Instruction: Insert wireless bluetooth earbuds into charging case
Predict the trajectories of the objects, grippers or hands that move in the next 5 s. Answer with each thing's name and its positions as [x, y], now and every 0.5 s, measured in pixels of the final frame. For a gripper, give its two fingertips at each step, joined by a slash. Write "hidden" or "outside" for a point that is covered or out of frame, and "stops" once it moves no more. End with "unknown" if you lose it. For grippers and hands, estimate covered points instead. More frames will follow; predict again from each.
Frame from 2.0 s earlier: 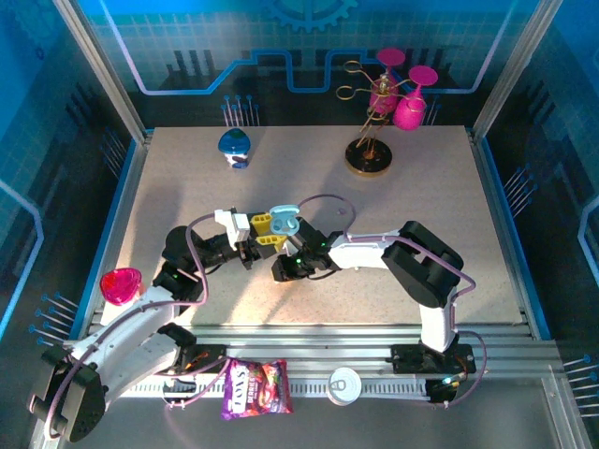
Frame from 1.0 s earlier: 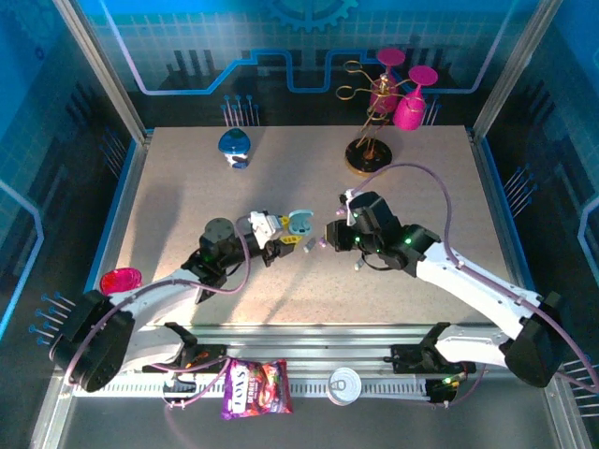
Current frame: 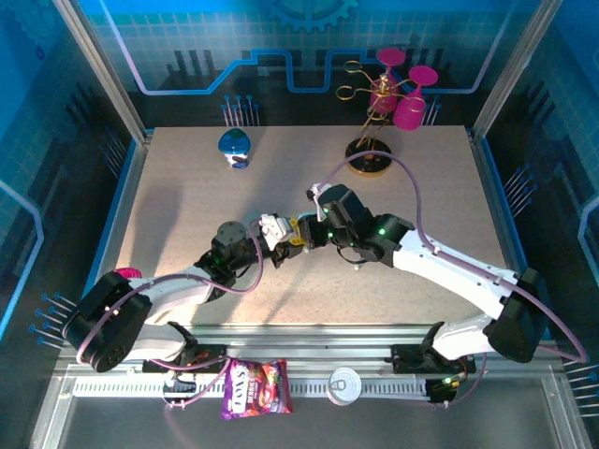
light blue earbud charging case: [307, 224] [308, 225] [310, 227] [312, 232] [312, 228] [313, 223] [335, 222] [363, 220] [380, 216] [387, 216] [390, 217]
robot's left gripper: [304, 225]/[310, 235] [304, 224]/[310, 234] [308, 227]/[312, 238] [310, 232]/[314, 243] [309, 224]/[313, 235] [310, 220]/[314, 230] [309, 214]/[316, 232] [310, 218]/[325, 253] [321, 227]/[338, 258] [312, 215]/[335, 241] [241, 218]/[276, 221]
robot's right gripper: [302, 222]/[307, 221] [298, 224]/[309, 221] [310, 213]/[329, 209] [318, 211]/[339, 210] [325, 220]/[341, 224] [320, 217]/[321, 226] [319, 215]/[319, 219] [364, 217]/[367, 221] [386, 209]/[390, 213] [392, 206]/[406, 220] [373, 195]/[395, 200]

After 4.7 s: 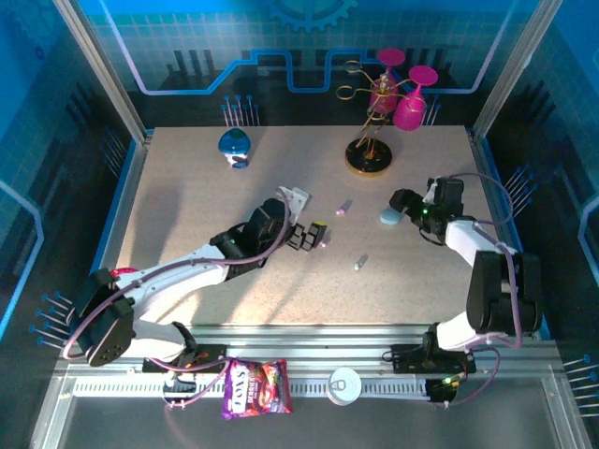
purple earbud charging case: hidden hidden [246, 247] [246, 247] [246, 247] [251, 247] [276, 237] [307, 225] [315, 233] [313, 238] [311, 242]
robot's left gripper: [290, 204]/[320, 223] [210, 227]/[245, 221] [183, 239]/[211, 222] [186, 238]/[212, 219] [187, 237]/[213, 218] [188, 235]/[215, 218] [211, 218]/[239, 216] [265, 211]/[284, 234] [306, 228]/[308, 261] [310, 241]/[309, 263] [311, 242]/[310, 259]
robot's right gripper: [397, 197]/[416, 212] [336, 209]/[360, 204] [261, 255]/[282, 237] [242, 258]/[259, 243] [240, 255]/[253, 245] [244, 254]/[252, 248] [277, 239]/[283, 232] [316, 224]/[321, 218] [315, 245]/[316, 237] [312, 250]/[314, 242] [312, 251]/[313, 242]

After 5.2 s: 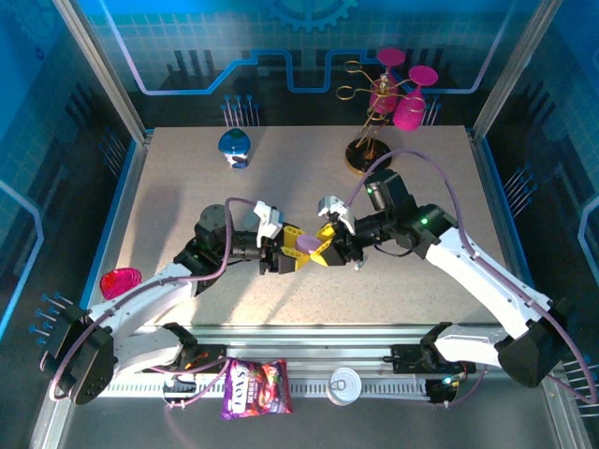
robot's left gripper: [311, 242]/[310, 257] [312, 244]/[311, 256] [312, 243]/[311, 255] [312, 248]/[311, 260] [308, 249]/[308, 261] [302, 247]/[303, 261] stops
robot's right gripper: [313, 251]/[314, 242] [314, 253]/[316, 241] [317, 248]/[322, 232] [322, 234]/[331, 215] [336, 227]/[352, 201] [354, 205]/[377, 206] [328, 226]/[343, 224] [319, 233]/[330, 231] [322, 238]/[331, 236] [326, 244]/[333, 241] [329, 243]/[339, 238]

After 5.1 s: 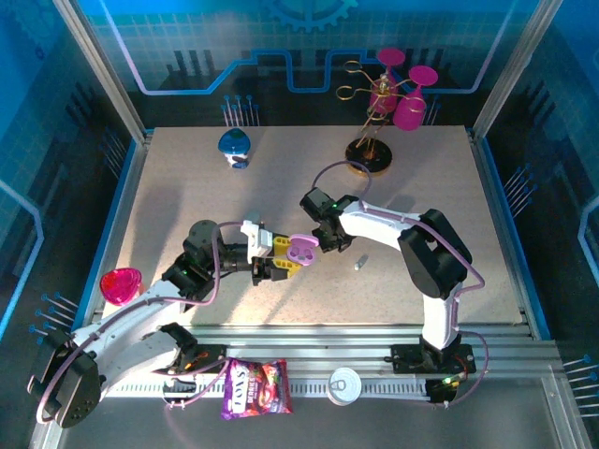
purple earbud charging case: [302, 249] [302, 249] [302, 249] [302, 250] [304, 246] [306, 244] [306, 243] [306, 241] [304, 232] [303, 225] [303, 219]
pink-purple earbud: hidden hidden hidden hidden [345, 244] [342, 245] [338, 243] [334, 242] [327, 232] [316, 227] [305, 223]
robot's left gripper: [301, 249]/[301, 263] [301, 250]/[301, 263] [301, 250]/[301, 263] [300, 250]/[301, 264] [304, 247]/[304, 260] [306, 245]/[307, 257] [305, 244]/[306, 257] [305, 244]/[306, 257] [302, 230]/[306, 241] [295, 212]/[303, 222] [301, 214]/[308, 224]
robot's right gripper: [328, 240]/[338, 236] [326, 239]/[334, 237] [328, 240]/[334, 239] [330, 242]/[334, 240] [342, 235]/[345, 237] [341, 240]/[342, 242] [339, 234]/[339, 236] [337, 235]/[337, 237] [331, 217]/[331, 219] [309, 208]/[309, 210] [299, 210]/[300, 211]

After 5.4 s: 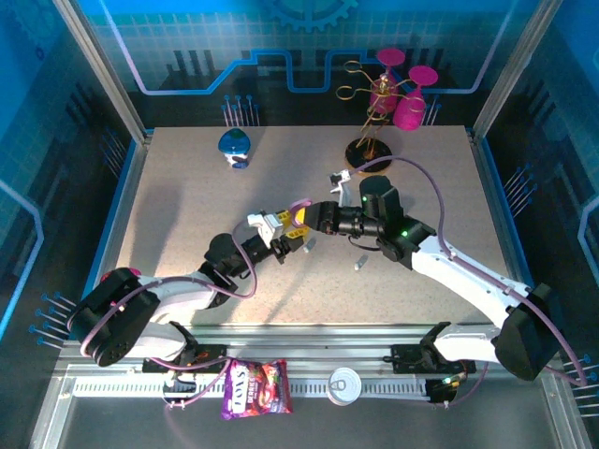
robot's right gripper: [299, 211]/[301, 212] [298, 211]/[300, 212] [300, 207]/[303, 207] [299, 207]/[303, 208] [301, 208]/[307, 209] [306, 214]/[315, 213] [308, 213]/[320, 209] [310, 214]/[322, 209] [304, 213]/[314, 207] [300, 216]/[309, 211] [298, 218]/[307, 213]

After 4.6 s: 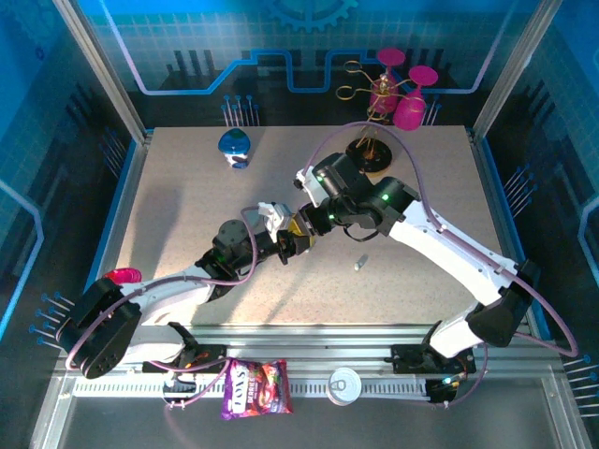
pink-purple earbud: hidden hidden hidden hidden hidden [310, 218] [296, 224] [294, 228] stops
robot's left gripper: [310, 220]/[317, 229] [310, 220]/[316, 229] [310, 220]/[316, 229] [311, 219]/[317, 228] [314, 217]/[320, 227] [314, 214]/[321, 224] [299, 220]/[306, 231] stops
robot's right gripper: [299, 217]/[309, 211] [299, 218]/[307, 213] [300, 218]/[307, 214] [306, 215]/[310, 213] [306, 214]/[314, 213] [316, 212]/[331, 209] [350, 200]/[365, 202] [338, 204]/[352, 206] [331, 204]/[345, 206] [324, 212]/[338, 213] [319, 208]/[332, 207]

